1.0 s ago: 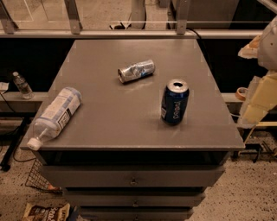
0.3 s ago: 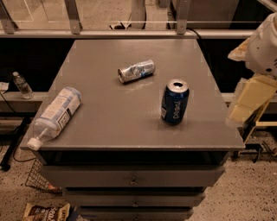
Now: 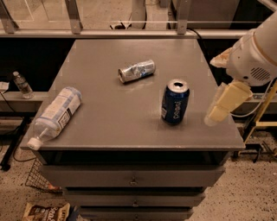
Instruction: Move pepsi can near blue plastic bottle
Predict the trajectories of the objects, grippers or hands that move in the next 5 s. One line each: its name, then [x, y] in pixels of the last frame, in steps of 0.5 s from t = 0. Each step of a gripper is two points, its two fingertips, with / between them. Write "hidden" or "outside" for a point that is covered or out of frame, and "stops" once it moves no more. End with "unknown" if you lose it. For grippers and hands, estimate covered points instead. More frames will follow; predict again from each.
blue pepsi can: [175, 102] [175, 102] [175, 102] [173, 102] [169, 100] [165, 98] [161, 94] [156, 90] [134, 93] [114, 101] [102, 106]
robot gripper with yellow fingers: [209, 123]/[211, 63] [195, 121]/[200, 66] [188, 121]/[193, 69] [182, 120]/[187, 72] [174, 113]/[179, 74] [165, 107]/[171, 77] [159, 102]/[165, 74] [154, 98]/[160, 68] [134, 102]/[139, 70] [114, 109]/[118, 79] [102, 114]/[105, 84]

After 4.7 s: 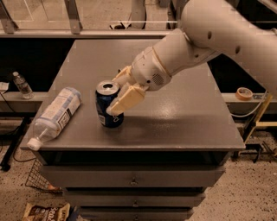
blue pepsi can: [109, 104] [99, 107] [92, 107] [87, 106] [83, 105] stops
robot gripper with yellow fingers: [109, 112]/[112, 82] [99, 114]/[101, 85] [91, 115]/[93, 85] [86, 114]/[88, 84] [82, 114]/[84, 84] [81, 115]/[84, 84] [81, 116]/[84, 84] [87, 125]/[82, 79] [107, 121]/[102, 71] [136, 111]/[134, 62] [165, 102]/[167, 55]

